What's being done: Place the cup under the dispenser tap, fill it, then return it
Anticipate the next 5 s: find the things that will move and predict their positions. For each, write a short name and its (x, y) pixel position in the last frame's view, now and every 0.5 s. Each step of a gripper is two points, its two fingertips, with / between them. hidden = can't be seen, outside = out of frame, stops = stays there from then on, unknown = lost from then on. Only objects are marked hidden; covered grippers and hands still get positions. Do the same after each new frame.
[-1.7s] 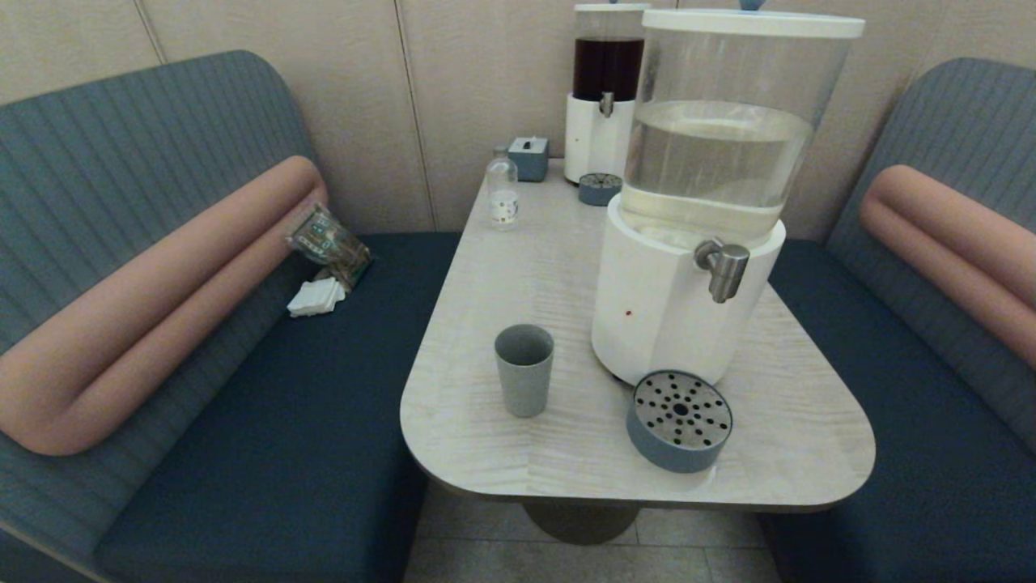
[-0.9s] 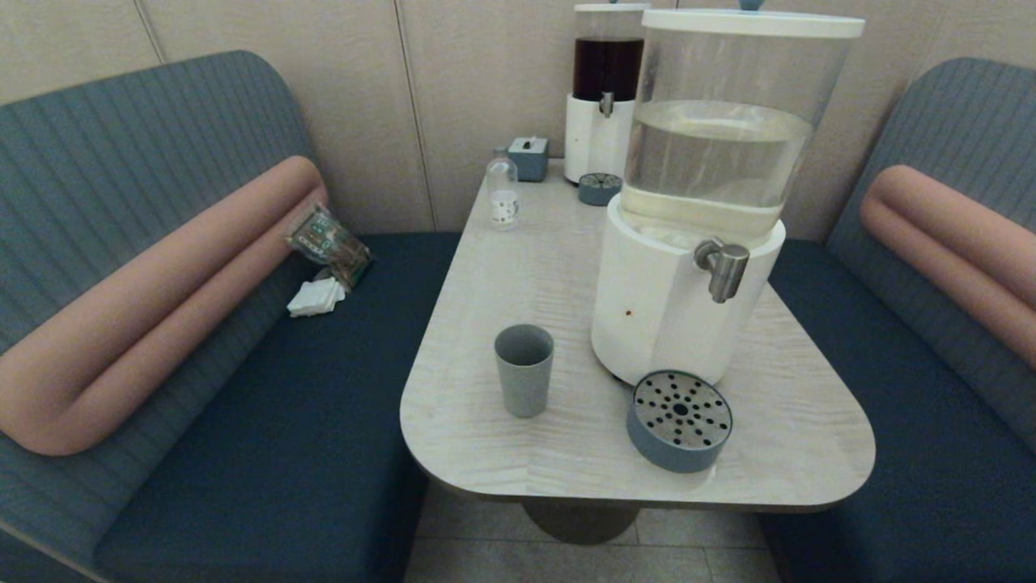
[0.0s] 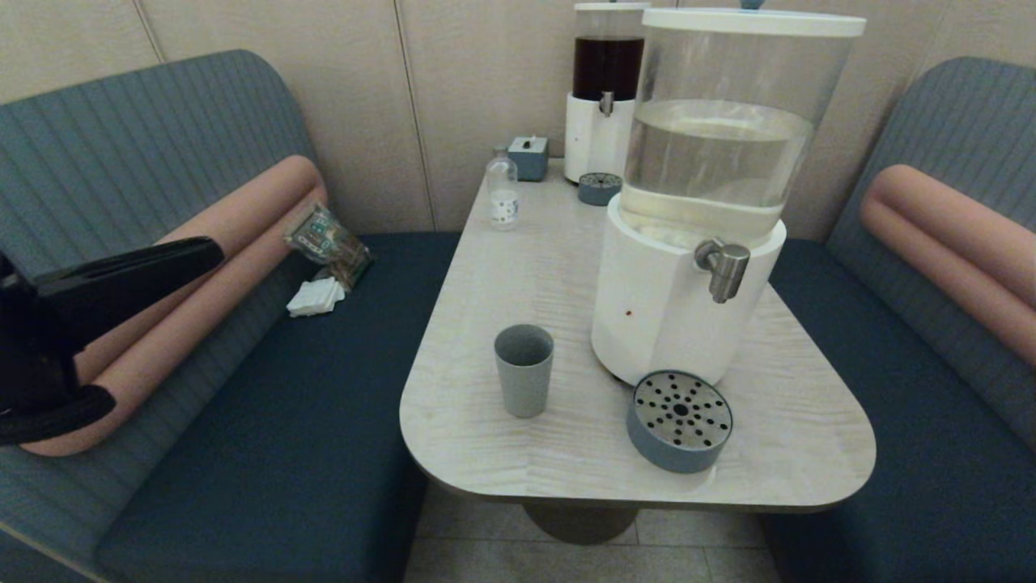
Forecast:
grey cup: (524, 369) (524, 369) (524, 369) (524, 369) (524, 369) (524, 369) (524, 369) (524, 368) (527, 364) (566, 349) (620, 335)
robot's left gripper: (208, 244)/(209, 245) (285, 273)/(285, 274) (322, 272)/(326, 276) (365, 310)/(389, 343) (416, 370)/(427, 426) (441, 365)/(454, 421) (472, 344)/(491, 397) (515, 349)/(537, 403) (529, 347)/(545, 377) (564, 347)/(584, 381) (616, 318)/(643, 354)

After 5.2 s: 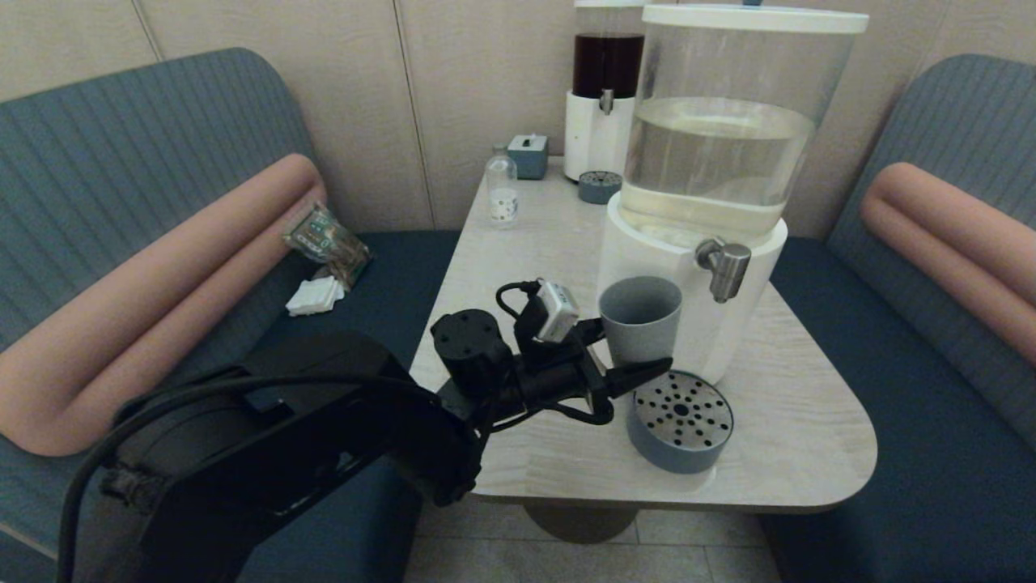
grey cup: (639, 332) (673, 355) (681, 362) (688, 367) (705, 364) stops
robot's left gripper: (639, 317)/(667, 354) (672, 339)/(701, 378) (681, 341)/(708, 380) (686, 351)/(712, 391) (682, 347)/(717, 399) (678, 346)/(718, 406) (662, 363)/(706, 428) (620, 355)/(666, 423) (497, 275)/(530, 305) (174, 160)/(175, 161) outside

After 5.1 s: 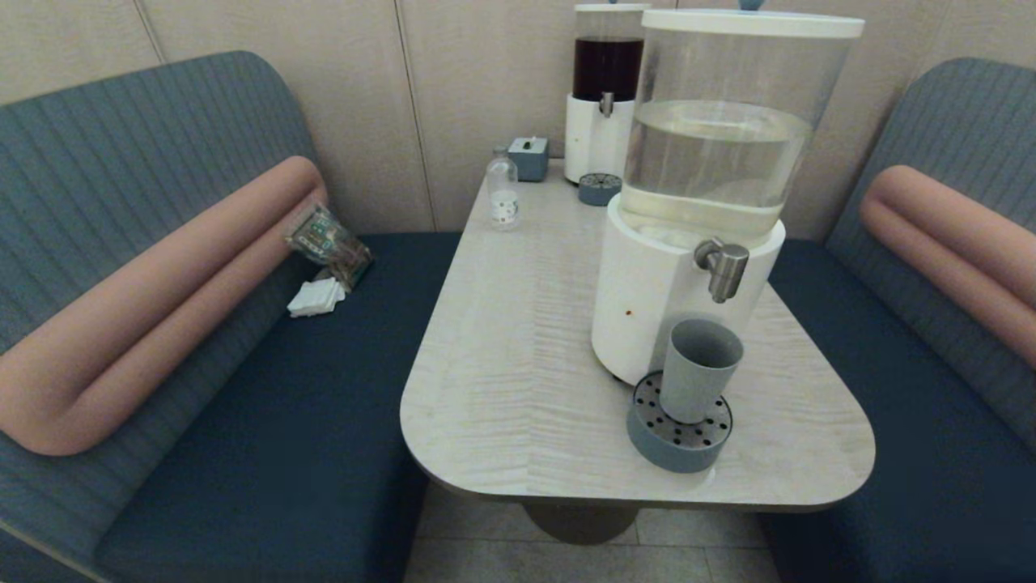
robot's right gripper: outside outside outside outside outside outside outside (945, 245)/(947, 244) (843, 218)/(845, 217) (763, 225)/(765, 224) (741, 239)/(742, 238)

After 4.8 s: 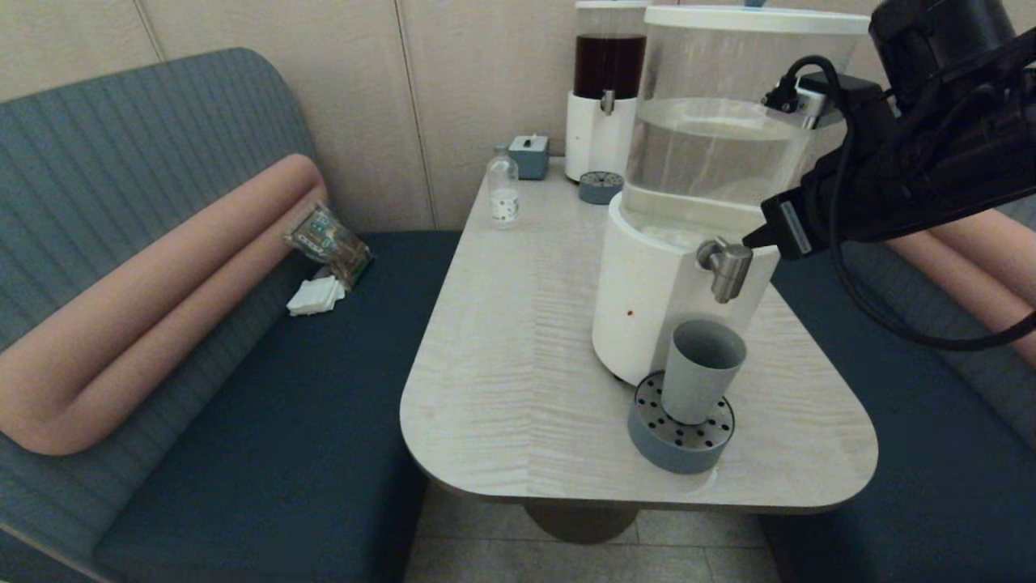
robot's right gripper: (746, 235)/(748, 234) (728, 243)/(730, 243) (709, 242)/(711, 241) (697, 229)/(698, 228) (693, 231)/(694, 231) (697, 227)/(699, 227) (742, 201)/(744, 201) (842, 247)/(844, 247) outside (957, 304)/outside outside

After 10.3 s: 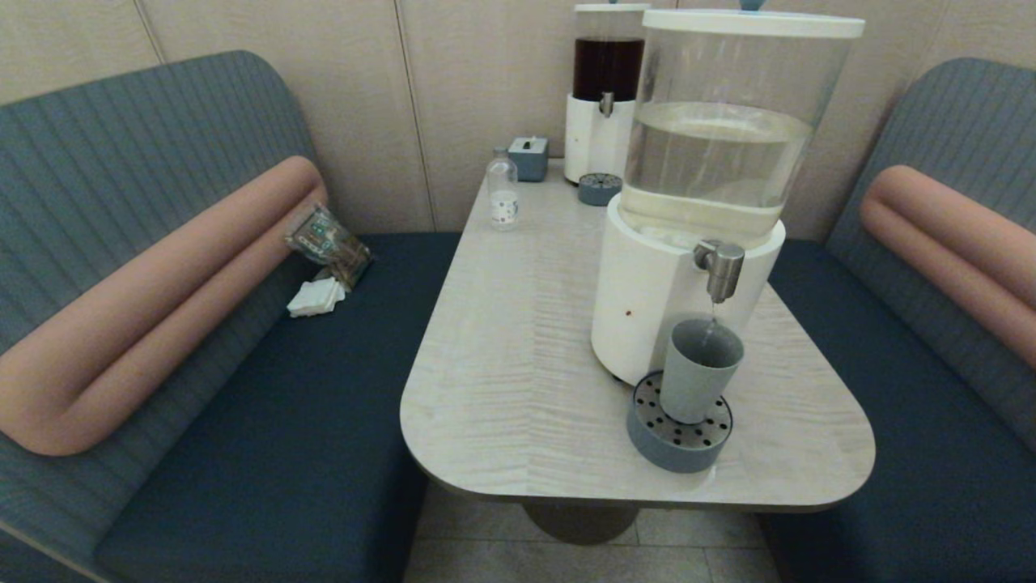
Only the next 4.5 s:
robot's right gripper: outside outside (877, 147)/(879, 148) (761, 188)/(763, 187) (719, 216)/(721, 216) (704, 232)/(706, 232) (691, 233)/(693, 232) (688, 236)/(691, 235) (697, 232)/(700, 232) (699, 231)/(701, 230)

